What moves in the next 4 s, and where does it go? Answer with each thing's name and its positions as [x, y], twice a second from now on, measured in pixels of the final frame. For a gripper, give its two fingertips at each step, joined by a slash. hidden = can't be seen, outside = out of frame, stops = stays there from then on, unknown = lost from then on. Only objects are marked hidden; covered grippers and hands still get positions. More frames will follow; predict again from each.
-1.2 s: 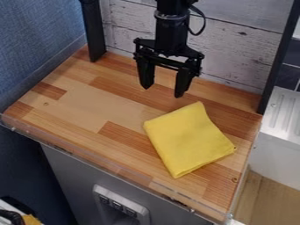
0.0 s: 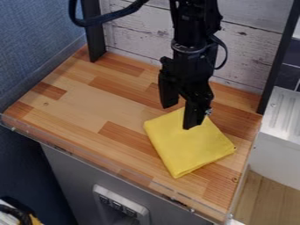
yellow folded cloth: [187, 139] [187, 139] [187, 139] [187, 139] [187, 139] [176, 136] [160, 132] [145, 127] [131, 122]
black robot gripper: [169, 107]/[190, 128] [182, 121]/[191, 131] [190, 136]/[193, 138] [190, 140]/[193, 142] [189, 143]/[191, 146] [173, 145]/[176, 148] [163, 141]/[166, 144] [157, 135]/[160, 138] [151, 130]/[154, 132]

